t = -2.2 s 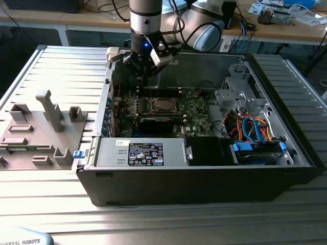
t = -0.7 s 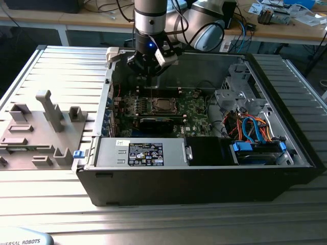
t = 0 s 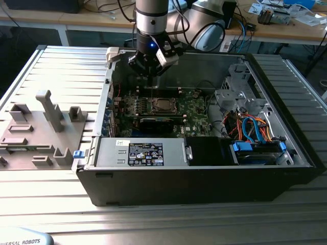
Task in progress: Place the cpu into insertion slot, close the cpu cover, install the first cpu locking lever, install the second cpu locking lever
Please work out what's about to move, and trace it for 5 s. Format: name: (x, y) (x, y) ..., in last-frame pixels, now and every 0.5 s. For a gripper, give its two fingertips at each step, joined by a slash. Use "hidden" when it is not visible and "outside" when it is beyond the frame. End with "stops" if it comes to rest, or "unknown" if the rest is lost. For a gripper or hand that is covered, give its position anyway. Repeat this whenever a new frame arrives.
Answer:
metal CPU locking lever: (152, 93) (152, 93) (152, 93) (153, 93) (158, 94) (161, 94) stops

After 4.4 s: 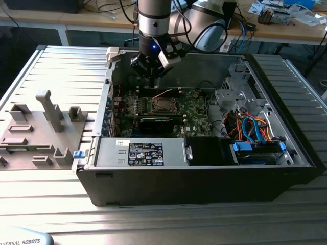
gripper: (152, 86)/(151, 86) (152, 87)/(151, 87) (153, 87)/(153, 87) (155, 90)/(155, 90) (156, 92)/(156, 92) (157, 93)/(157, 93) (158, 94)/(158, 94) (160, 95)/(160, 95) (162, 95)/(162, 95) stops

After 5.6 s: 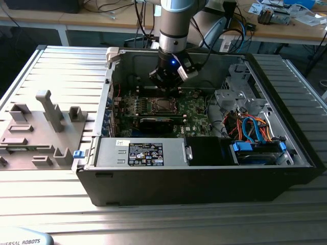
gripper: (166, 96)/(166, 96) (166, 96)/(166, 96) (166, 96)/(166, 96) (167, 97)/(167, 97) (168, 97)/(168, 97) (168, 97)/(168, 97) (168, 95)/(168, 95) (168, 96)/(168, 96) (169, 97)/(168, 97) (169, 100)/(169, 100) (169, 102)/(169, 102)

